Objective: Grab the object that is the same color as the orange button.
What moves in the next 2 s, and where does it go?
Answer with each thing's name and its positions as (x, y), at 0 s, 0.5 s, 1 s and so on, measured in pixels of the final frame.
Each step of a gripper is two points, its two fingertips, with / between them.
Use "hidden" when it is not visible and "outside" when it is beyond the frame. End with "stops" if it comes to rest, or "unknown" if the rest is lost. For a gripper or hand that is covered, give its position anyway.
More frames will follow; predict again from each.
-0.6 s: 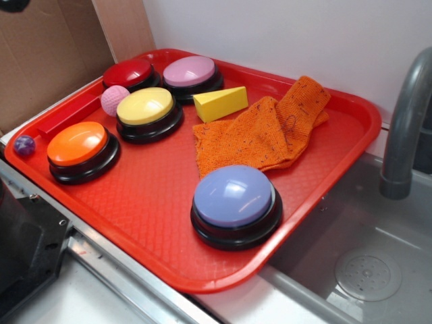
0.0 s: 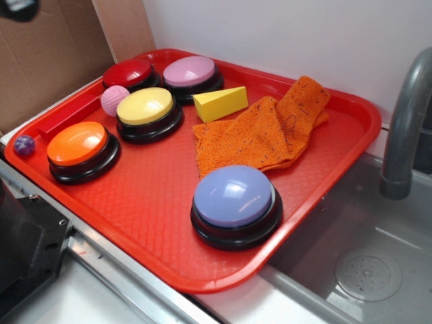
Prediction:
robot's right gripper: (6, 10)/(40, 22) (129, 43)/(177, 52) (221, 84)/(273, 92) (253, 106)/(303, 116) (265, 122)/(299, 125)

